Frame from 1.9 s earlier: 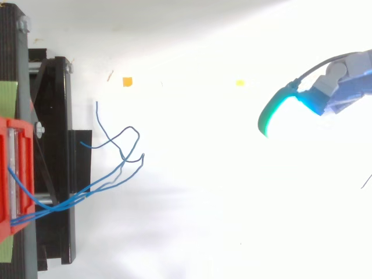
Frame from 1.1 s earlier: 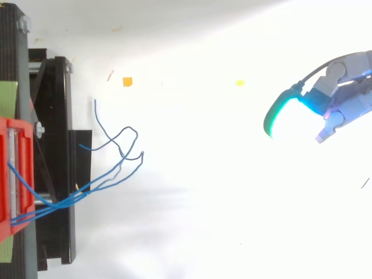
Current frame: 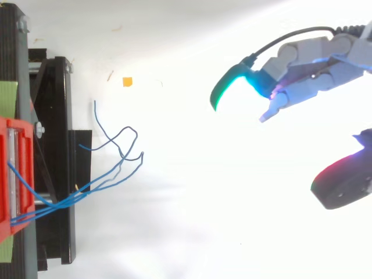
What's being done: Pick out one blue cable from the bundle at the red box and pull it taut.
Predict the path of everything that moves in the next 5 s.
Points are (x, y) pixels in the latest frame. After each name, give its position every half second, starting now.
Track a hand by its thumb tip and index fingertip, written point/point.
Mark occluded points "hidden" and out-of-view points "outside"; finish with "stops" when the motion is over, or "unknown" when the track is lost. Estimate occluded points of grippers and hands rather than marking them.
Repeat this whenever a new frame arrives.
blue cable with looped end: (105, 174) (105, 174) (105, 174) (105, 175) (105, 175) (105, 175) (105, 175) (105, 175) (105, 175) (107, 178) (112, 185)
blue cable with hooked bend: (109, 186) (109, 186) (109, 186) (109, 186) (109, 186) (109, 186) (109, 186) (109, 186) (109, 186) (110, 187) (116, 196)
wavy blue cable: (92, 190) (92, 190) (92, 190) (92, 190) (92, 190) (92, 190) (92, 190) (92, 190) (92, 190) (93, 191) (98, 201)
robot hand with glowing fingertips: (305, 179)/(227, 118) (216, 184)/(159, 123) (174, 188)/(121, 131) (150, 174)/(109, 128) (136, 169)/(98, 129) (119, 184)/(82, 146) (102, 223)/(64, 187) (102, 221)/(69, 194) (100, 213)/(72, 193) (100, 221)/(76, 200) (98, 220)/(79, 212)

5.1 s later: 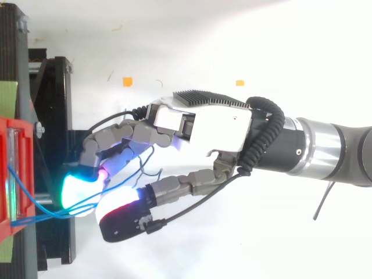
blue cable with looped end: (113, 188) (117, 193) (119, 192) (120, 191) (113, 183) (108, 176) (108, 171) (105, 171) (105, 171) (105, 171) (110, 174)
blue cable with hooked bend: (117, 199) (119, 204) (120, 203) (122, 202) (120, 192) (119, 185) (119, 181) (117, 180) (116, 180) (116, 180) (120, 183)
wavy blue cable: (100, 205) (103, 210) (105, 210) (107, 210) (103, 201) (101, 195) (102, 191) (99, 192) (98, 195) (99, 199) (103, 203)
robot hand with glowing fingertips: (96, 219)/(80, 216) (99, 226)/(88, 222) (100, 227)/(92, 223) (101, 228)/(96, 224) (95, 221)/(92, 216) (88, 218)/(87, 210) (93, 220)/(89, 206) (90, 210)/(92, 203) (89, 205)/(93, 202) (94, 210)/(94, 202) (104, 221)/(99, 205)

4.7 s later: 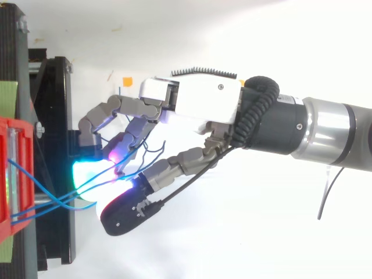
blue cable with looped end: (105, 171) (113, 175) (120, 178) stops
blue cable with hooked bend: (116, 180) (123, 184) (130, 188) (129, 188) (128, 187) (129, 186) (127, 186) (127, 186) (130, 188) (129, 189) (127, 186)
wavy blue cable: (100, 201) (106, 204) (110, 207) (110, 206) (110, 206) (110, 206) (109, 206) (108, 208) (111, 211) stops
robot hand with glowing fingertips: (97, 214)/(94, 202) (109, 226)/(102, 207) (117, 234)/(108, 210) (112, 229)/(109, 208) (114, 227)/(109, 207) (116, 229)/(110, 207) (108, 222)/(108, 206) (103, 215)/(106, 207) (112, 224)/(107, 209) (114, 227)/(107, 210) (108, 223)/(104, 209)

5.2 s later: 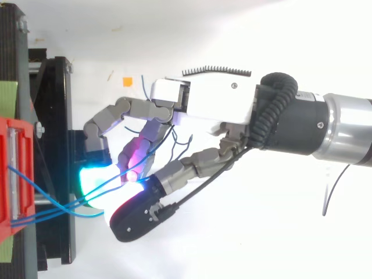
blue cable with hooked bend: (127, 184) (127, 187) (126, 188) (128, 193) (128, 196) (129, 203) (130, 207) (129, 203) (128, 198) (128, 194) (132, 195)
robot hand with glowing fingertips: (105, 220)/(102, 209) (100, 209)/(101, 209) (95, 201)/(100, 208) (98, 209)/(103, 206) (101, 213)/(104, 205) (108, 221)/(105, 208) (113, 226)/(105, 209) (109, 221)/(103, 208) (103, 213)/(102, 206) (100, 207)/(101, 204) (111, 213)/(108, 203)

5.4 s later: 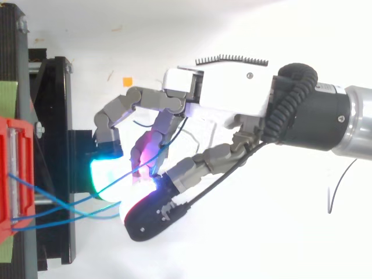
blue cable with hooked bend: (135, 195) (138, 197) (137, 197) (136, 195) (135, 191) (134, 188) (132, 186) stops
wavy blue cable: (120, 215) (123, 218) (121, 216) (120, 214) (120, 213) (118, 208) stops
robot hand with glowing fingertips: (120, 219)/(114, 202) (122, 223)/(117, 205) (119, 221)/(115, 204) (118, 219)/(114, 202) (120, 217)/(114, 198) (113, 205)/(110, 196) (108, 198)/(108, 195) (108, 200)/(109, 194) (110, 204)/(110, 195) (112, 208)/(111, 195) (113, 209)/(113, 195)

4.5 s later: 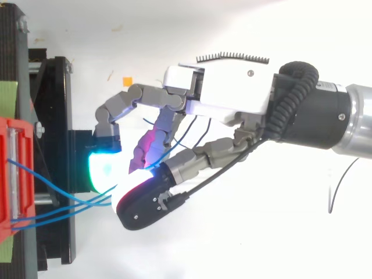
blue cable with looped end: (130, 178) (129, 179) (128, 181) (133, 182) (133, 181) (127, 183) (126, 183) (124, 184) (132, 183) (140, 181) (146, 181)
blue cable with hooked bend: (131, 186) (130, 187) (129, 190) (117, 189) (113, 185) (110, 186) (110, 187) (109, 187) (106, 185) (103, 183) (102, 182)
wavy blue cable: (116, 203) (116, 206) (116, 209) (79, 237) (87, 228) (88, 227) (90, 225) (92, 223) (94, 221) (95, 219) (96, 219)
robot hand with glowing fingertips: (112, 208)/(110, 195) (113, 209)/(113, 195) (115, 211)/(114, 196) (123, 211)/(119, 197) (124, 213)/(118, 197) (116, 212)/(114, 198) (112, 208)/(112, 198) (109, 204)/(110, 198) (125, 198)/(126, 192) (141, 191)/(142, 187) (153, 187)/(153, 183)

